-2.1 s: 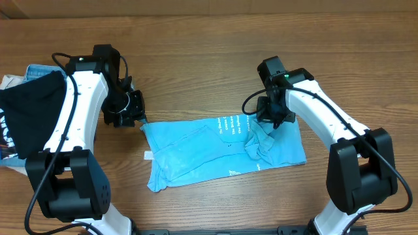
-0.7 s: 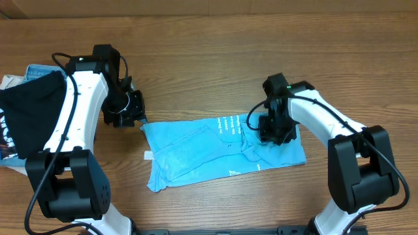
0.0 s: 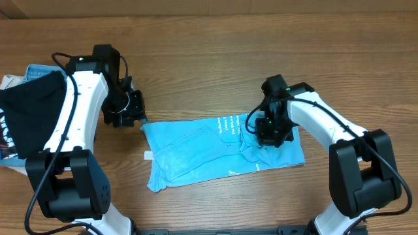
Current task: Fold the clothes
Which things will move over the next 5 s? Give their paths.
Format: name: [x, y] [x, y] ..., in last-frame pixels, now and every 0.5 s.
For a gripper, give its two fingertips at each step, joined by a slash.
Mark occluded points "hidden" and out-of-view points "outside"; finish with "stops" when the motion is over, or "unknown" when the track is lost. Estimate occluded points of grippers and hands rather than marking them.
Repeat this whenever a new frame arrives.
light blue t-shirt: [220, 148] [220, 148] [221, 147] [221, 147] [221, 147] [224, 146] [208, 141] [176, 129] [193, 133] [201, 136] [203, 136]
robot's left gripper: [134, 125]/[146, 120] [134, 125]/[146, 120] [132, 128]/[147, 123] [133, 147]/[151, 141] [147, 156]/[165, 150] [166, 159]/[172, 156] [143, 136]/[144, 136] [120, 107]/[120, 106] [172, 107]/[173, 107] [205, 125]/[207, 125] [213, 124]/[215, 124]
robot's right gripper: [260, 145]/[264, 145] [233, 161]/[239, 159] [250, 124]/[259, 122] [276, 118]/[287, 118] [282, 116]/[294, 118] [282, 116]/[294, 118] [282, 117]/[294, 119] [288, 116]/[300, 118] stops

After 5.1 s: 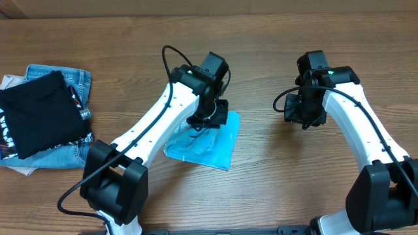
robot's left gripper: [215, 125]/[219, 125] [210, 126]/[220, 126] [151, 109]/[165, 105] [155, 138]/[169, 133] [159, 151]/[173, 146] [158, 155]/[173, 150] stops
robot's right gripper: [287, 119]/[301, 121] [281, 119]/[295, 121] [231, 122]/[246, 117] [212, 125]/[229, 116] [214, 120]/[226, 113] [234, 114]/[238, 113] [250, 115]/[261, 113] [231, 127]/[242, 124] [211, 153]/[221, 147] [211, 157]/[223, 149] [219, 155]/[220, 155]

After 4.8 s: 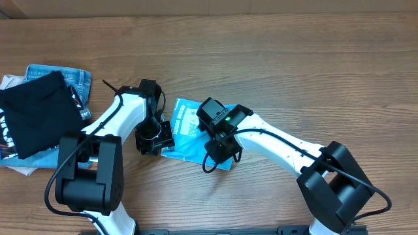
robot's left gripper: [157, 155]/[172, 150] [157, 155]/[172, 150] [157, 154]/[172, 150] [157, 154]/[172, 150] [157, 154]/[172, 150] [157, 155]/[172, 150] [157, 155]/[172, 150] [155, 157]/[170, 153] [155, 157]/[168, 153] [158, 98]/[180, 95] [164, 108]/[184, 104]
robot's right gripper: [217, 157]/[222, 154] [221, 156]/[221, 156] [205, 159]/[212, 154] [201, 158]/[209, 149] [208, 158]/[212, 154] [227, 150]/[228, 150] [256, 146]/[256, 146] [251, 156]/[252, 156] [254, 156]/[258, 155] [282, 126]/[296, 128] [284, 128]/[298, 131]

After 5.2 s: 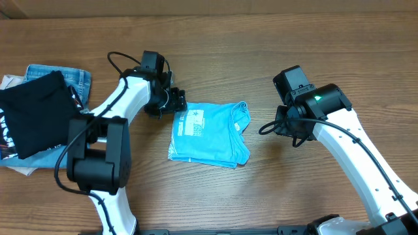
light blue t-shirt: [208, 134] [207, 138] [190, 139] [185, 139] [185, 139] [185, 139] [185, 141] [182, 140] [176, 137] [171, 134] [168, 136]
robot's left gripper: [167, 111]/[187, 107] [177, 126]/[177, 126] [151, 135]/[151, 135] [138, 128]/[148, 121] [157, 98]/[178, 95] [179, 112]/[196, 112] [184, 121]/[190, 122] [181, 120]/[181, 120] [145, 124]/[155, 118] [154, 116]/[166, 111] [169, 115]/[170, 115]

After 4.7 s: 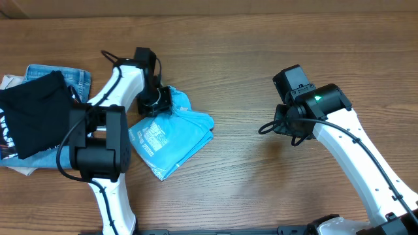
light blue t-shirt: [169, 133] [167, 138] [114, 112] [84, 111] [54, 109] [39, 110] stops
robot's left gripper: [164, 115]/[171, 113] [158, 117]/[159, 117] [107, 96]/[108, 96] [68, 89]/[69, 88] [15, 93]/[16, 92] outside/[2, 105] outside/[5, 93] [6, 105]/[21, 89] [11, 89]/[12, 88] [2, 83]/[11, 73] [4, 89]/[17, 75]

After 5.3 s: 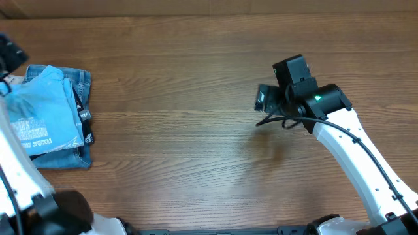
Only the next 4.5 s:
robot's left gripper: outside/[20, 48] [82, 74]/[120, 67] [69, 99]/[114, 95] [72, 154]/[119, 151] [82, 177]/[127, 174] stops
robot's right gripper: [259, 98]/[293, 104] [266, 73]/[300, 76] [301, 90]/[340, 93] [308, 148]/[346, 151] [307, 155]/[345, 158] [309, 142]/[348, 141] [304, 133]/[341, 131] [298, 133]/[334, 130] stops

